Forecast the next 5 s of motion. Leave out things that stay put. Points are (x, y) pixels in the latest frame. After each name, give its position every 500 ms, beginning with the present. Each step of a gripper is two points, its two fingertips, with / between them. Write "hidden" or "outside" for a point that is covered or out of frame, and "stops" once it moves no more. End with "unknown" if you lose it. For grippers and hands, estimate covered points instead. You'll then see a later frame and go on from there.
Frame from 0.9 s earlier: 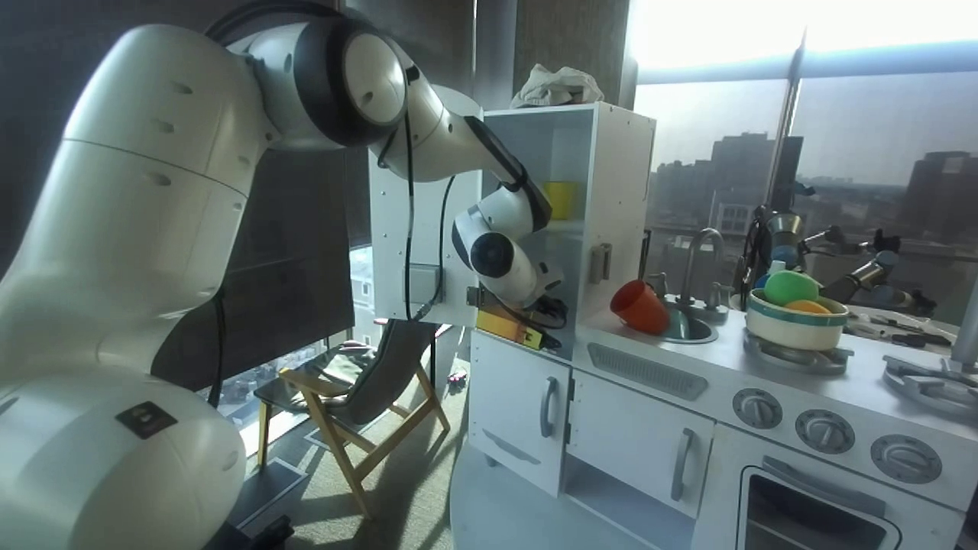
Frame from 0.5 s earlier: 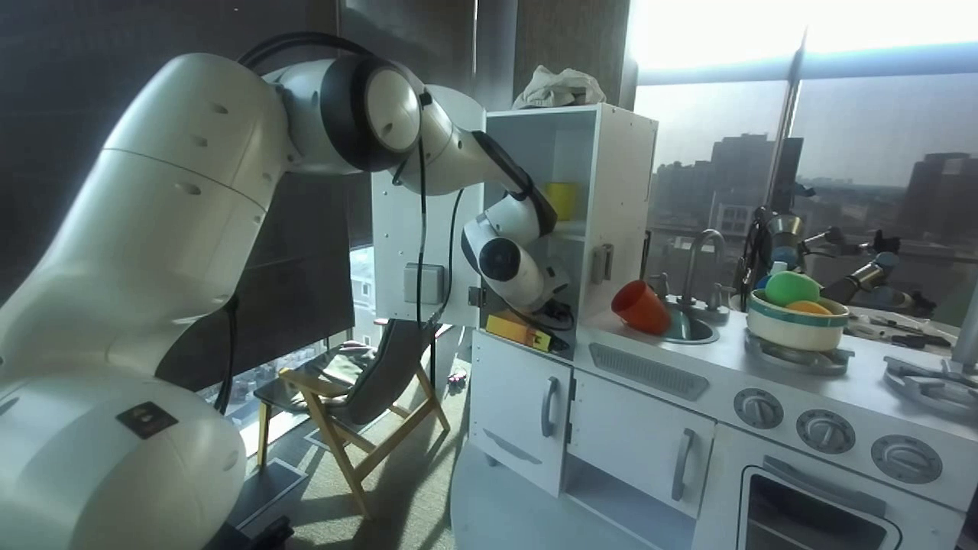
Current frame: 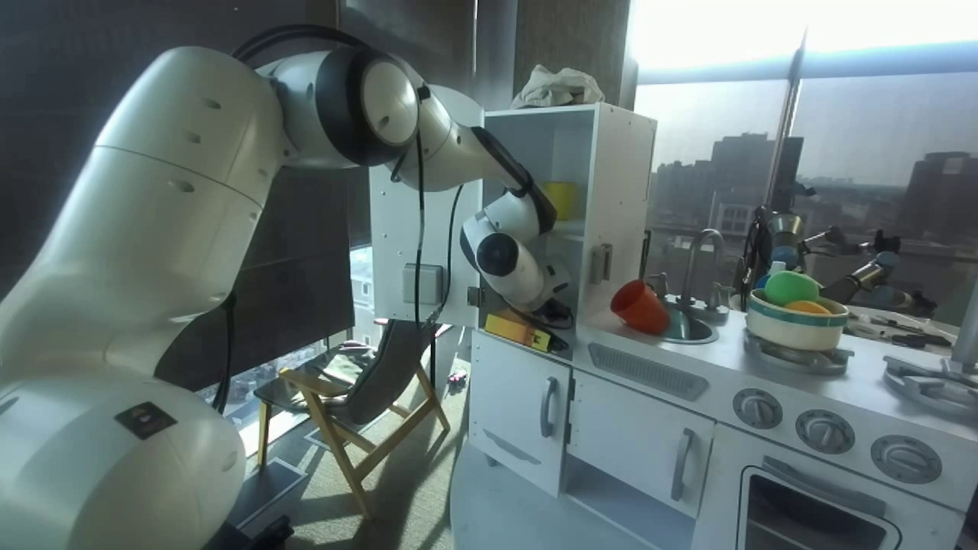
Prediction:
yellow plastic cup: hidden hidden hidden hidden hidden (502, 334) (512, 332) (521, 329) (540, 320) (581, 286) (610, 243)
gripper: (550, 320)/(546, 318) (536, 333)/(531, 331) (526, 348)/(521, 346) (521, 346)/(517, 343) (525, 332)/(520, 329) (518, 334)/(513, 331) (518, 338)/(514, 334) (538, 333)/(534, 328) (558, 326)/(553, 321) (607, 292)/(602, 286) (635, 243)/(630, 237)

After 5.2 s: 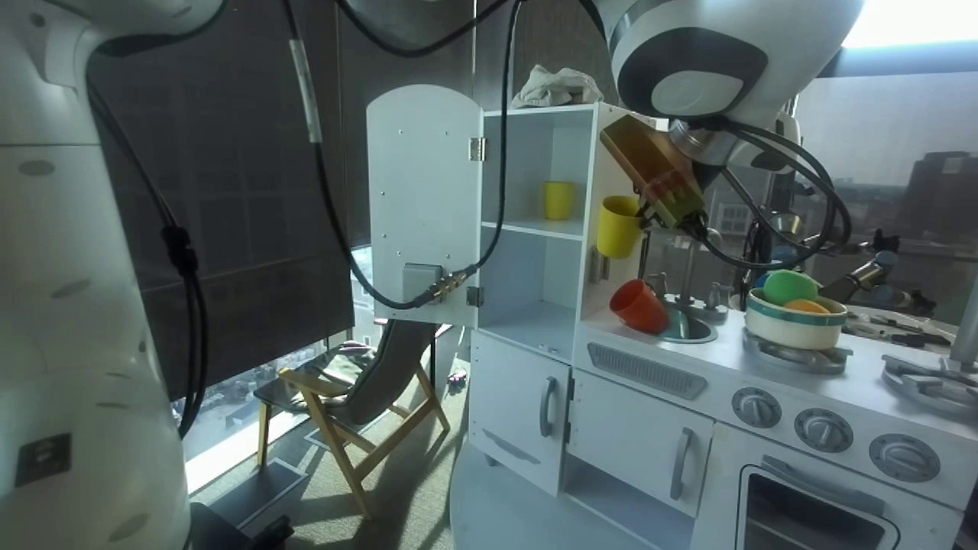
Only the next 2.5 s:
yellow plastic cup: (619, 226) (645, 233) (677, 251) (689, 276) (709, 315) (711, 314)
gripper: (644, 229)/(640, 223) (666, 231)/(663, 226) (701, 255)/(698, 250) (711, 279)/(707, 273) (716, 289)/(706, 270) (745, 300)/(713, 258)

